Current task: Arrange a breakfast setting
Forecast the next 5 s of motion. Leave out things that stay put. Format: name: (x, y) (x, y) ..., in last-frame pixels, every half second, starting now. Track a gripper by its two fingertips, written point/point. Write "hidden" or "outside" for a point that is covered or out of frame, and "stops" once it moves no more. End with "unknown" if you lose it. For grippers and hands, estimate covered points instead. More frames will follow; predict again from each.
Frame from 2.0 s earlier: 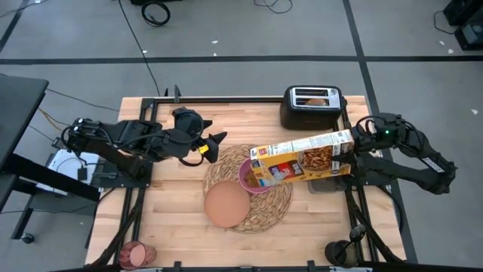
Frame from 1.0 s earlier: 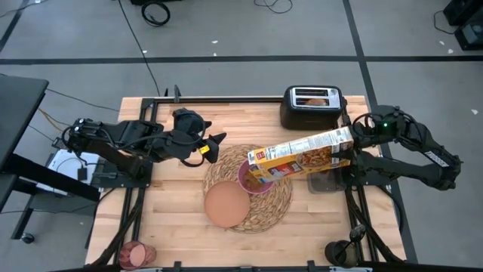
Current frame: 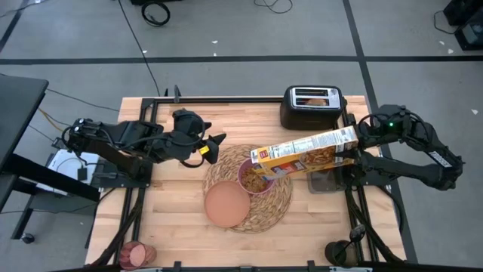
robot's left gripper: (213, 124)/(226, 134) (213, 124)/(226, 134) (213, 124)/(226, 134) (213, 124)/(226, 134) (213, 124)/(226, 134) (213, 124)/(226, 134) (213, 125)/(226, 135) (213, 125)/(226, 135) (213, 125)/(226, 135) (213, 126)/(226, 136) (221, 117)/(232, 128)

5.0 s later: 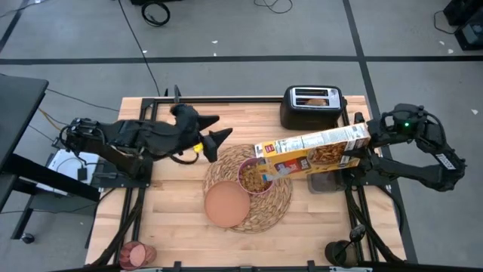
yellow cereal box: (312, 152) (320, 144) (341, 118) (342, 86) (336, 55) (320, 51) (335, 44) (317, 45) (300, 54) (283, 62) (259, 62)
robot's left gripper: (221, 117)/(232, 128) (217, 98)/(227, 112) (199, 94)/(211, 106) (243, 97)/(255, 111) (267, 93)/(275, 111) (272, 90)/(279, 111) (271, 91)/(277, 108) (271, 83)/(282, 107) (278, 77)/(288, 101) (275, 74)/(281, 89) (257, 68)/(262, 80)
robot's right gripper: (338, 153)/(334, 140) (347, 147)/(342, 134) (369, 132)/(361, 117) (422, 89)/(410, 72) (357, 83)/(347, 68) (346, 84)/(336, 69) (355, 80)/(346, 65) (344, 80)/(336, 65) (330, 86)/(323, 71) (319, 89)/(311, 72) (314, 101)/(304, 79)

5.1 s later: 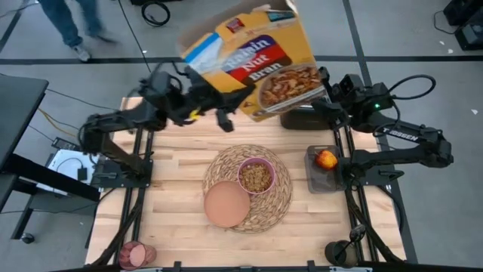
yellow cereal box: (254, 61) (203, 54) (189, 76) (176, 92) (159, 96) (152, 96) (154, 98) stops
robot's left gripper: (248, 66)/(252, 78) (193, 63)/(201, 72) (179, 92)/(188, 95) (171, 108)/(180, 109) (157, 108)/(166, 107) (146, 108)/(162, 106) (151, 113)/(167, 111) (146, 115)/(161, 114) (152, 124)/(163, 124) (174, 129)/(179, 135) (188, 150)/(192, 164)
robot's right gripper: (312, 103)/(303, 81) (313, 106)/(306, 84) (309, 107)/(304, 87) (307, 102)/(305, 84) (299, 104)/(298, 88) (297, 109)/(295, 92) (296, 114)/(293, 96) (288, 128)/(288, 113) (302, 120)/(307, 107) (314, 105)/(318, 96) (316, 105)/(317, 100)

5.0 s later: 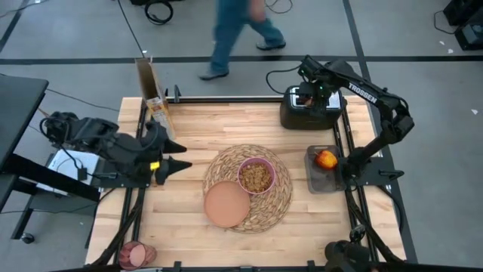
bagel half: (315, 104) (314, 98) (303, 92) (276, 101) (256, 115) (248, 114) (240, 152) (232, 190) (229, 212) (227, 212) (224, 207)
robot's left gripper: (188, 150)/(192, 164) (188, 138)/(194, 153) (197, 121)/(203, 140) (230, 120)/(237, 139) (245, 113)/(251, 132) (243, 111)/(244, 115) (233, 116)/(235, 120) (223, 186)/(224, 189) (226, 212)/(227, 215) (224, 206)/(226, 208) (221, 203)/(222, 205)
robot's right gripper: (316, 105)/(317, 100) (319, 99)/(319, 97) (309, 88)/(310, 86) (283, 102)/(282, 100) (259, 116)/(258, 113) (257, 115)/(256, 111) (277, 115)/(273, 94) (295, 120)/(293, 100) (295, 146)/(291, 129) (300, 165)/(296, 150) (293, 169)/(290, 154)

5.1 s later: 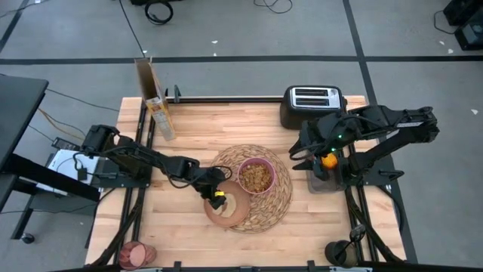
robot's left gripper: (221, 201)/(223, 203) (218, 199)/(223, 204) (215, 195)/(219, 200) (215, 194)/(219, 199) (216, 190)/(220, 196) (233, 168)/(234, 175) (234, 173)/(233, 180) (232, 182)/(232, 190) (232, 181)/(232, 189) stops
robot's right gripper: (292, 170)/(288, 155) (289, 176)/(285, 161) (285, 178)/(282, 165) (273, 179)/(270, 167) (281, 176)/(278, 163) (318, 211)/(322, 201) (357, 236)/(354, 224) (363, 239)/(360, 230) (361, 238)/(360, 235) (365, 244)/(365, 243) (380, 238)/(380, 238)

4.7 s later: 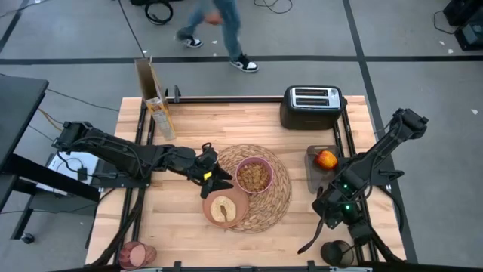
metal spoon: (351, 248) (336, 236) (303, 186) (249, 178) (228, 172) (227, 177) (230, 183) (228, 181) (229, 178) (231, 136) (238, 114)
robot's left gripper: (233, 179)/(233, 186) (236, 175)/(236, 183) (235, 180)/(232, 180) (232, 186)/(231, 182) (230, 187)/(229, 185) (229, 187)/(229, 187) (230, 186)/(229, 185) (230, 186)/(229, 185) (229, 186)/(229, 186) (232, 152)/(232, 152) (249, 113)/(249, 113)
robot's right gripper: (368, 243)/(368, 243) (373, 235)/(373, 235) (309, 189)/(308, 188) (260, 158)/(260, 158) (243, 151)/(243, 151) (244, 158)/(244, 158) (245, 162)/(245, 162) (244, 159)/(244, 159) (244, 161)/(243, 161) (254, 152)/(251, 140) (248, 146)/(252, 137)

